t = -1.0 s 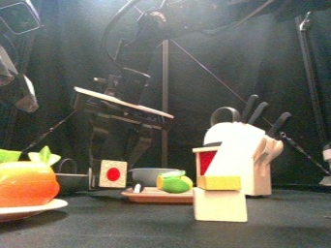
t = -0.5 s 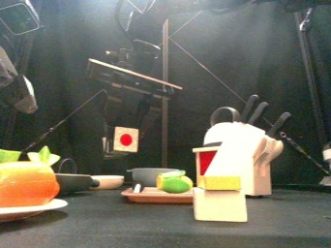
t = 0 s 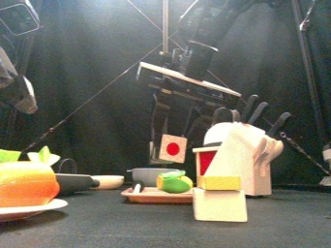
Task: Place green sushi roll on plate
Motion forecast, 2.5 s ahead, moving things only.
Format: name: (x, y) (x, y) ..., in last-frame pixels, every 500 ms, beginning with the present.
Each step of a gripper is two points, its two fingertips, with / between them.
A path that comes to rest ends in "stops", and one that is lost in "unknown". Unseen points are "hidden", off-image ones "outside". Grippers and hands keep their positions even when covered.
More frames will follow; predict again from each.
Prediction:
sushi roll with red center: (173, 149) (183, 165) (185, 173) (186, 181) (187, 185) (187, 185)
right gripper: (154, 162)/(180, 157) (165, 177)/(191, 172) (161, 174)/(195, 173) (157, 172)/(199, 173) (157, 168)/(199, 172) (159, 164)/(197, 170)

